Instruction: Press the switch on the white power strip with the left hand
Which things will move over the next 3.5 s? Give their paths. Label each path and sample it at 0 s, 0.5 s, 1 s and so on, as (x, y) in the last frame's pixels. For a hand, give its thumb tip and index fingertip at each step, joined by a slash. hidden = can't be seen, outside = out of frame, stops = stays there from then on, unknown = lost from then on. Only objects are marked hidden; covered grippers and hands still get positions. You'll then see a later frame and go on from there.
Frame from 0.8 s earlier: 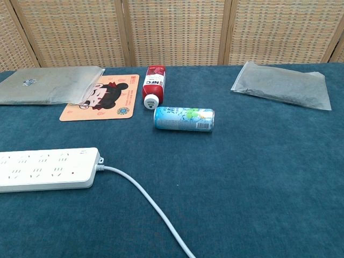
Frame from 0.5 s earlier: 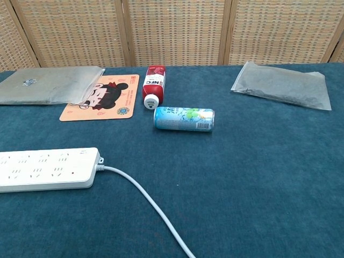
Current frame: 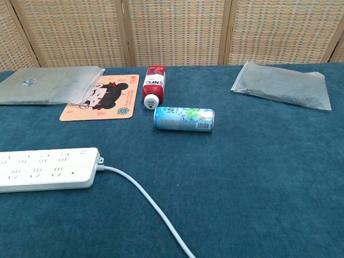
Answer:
left robot hand: outside (16, 147)/(53, 150) (40, 149)/(70, 154) (42, 154)/(71, 159) (45, 156)/(72, 162) (38, 145)/(67, 149) outside outside

